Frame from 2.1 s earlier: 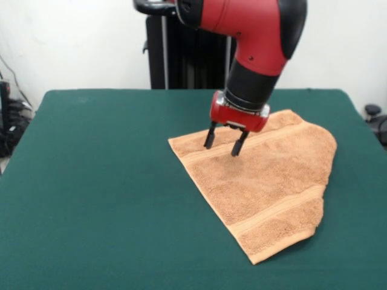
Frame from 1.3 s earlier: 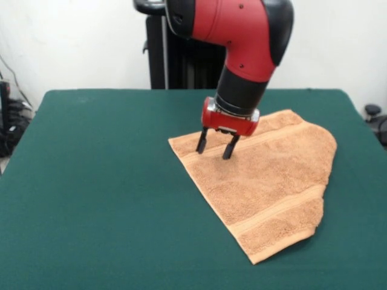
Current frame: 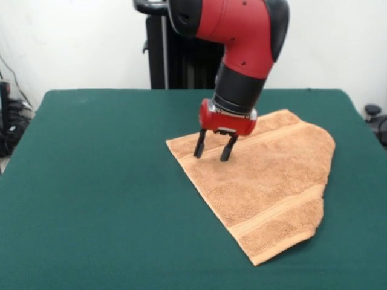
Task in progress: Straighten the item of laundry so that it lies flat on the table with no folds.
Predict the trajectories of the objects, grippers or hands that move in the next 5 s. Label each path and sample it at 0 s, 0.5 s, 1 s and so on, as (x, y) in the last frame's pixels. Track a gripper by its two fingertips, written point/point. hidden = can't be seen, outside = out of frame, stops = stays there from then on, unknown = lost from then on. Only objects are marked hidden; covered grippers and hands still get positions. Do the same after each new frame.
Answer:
orange towel: (262, 175) (246, 179) (204, 177) (188, 174) (183, 173) stops
gripper: (223, 162)/(203, 159) (208, 166)/(189, 164) (163, 165)/(143, 163) (147, 160)/(128, 158) (118, 147)/(98, 144) (57, 117)/(36, 111) (49, 101)/(28, 94) (84, 112)/(63, 109) (133, 129)/(111, 129) (158, 134)/(137, 135) (159, 134)/(138, 136)

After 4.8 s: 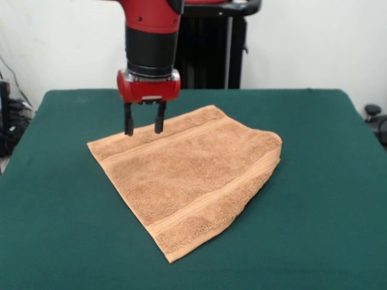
orange towel: (183, 173) (183, 173) (184, 173) (184, 173) (184, 173) (184, 173) (183, 173) (182, 174) (180, 175) (157, 175) (107, 174)
gripper: (157, 134)/(136, 135) (166, 138)/(145, 141) (190, 150)/(172, 154) (190, 151)/(172, 156) (190, 152)/(172, 156) (189, 152)/(171, 156) (188, 152)/(171, 156) (185, 153)/(170, 156) (183, 153)/(169, 156) (161, 155)/(147, 157) (77, 154)/(62, 155)

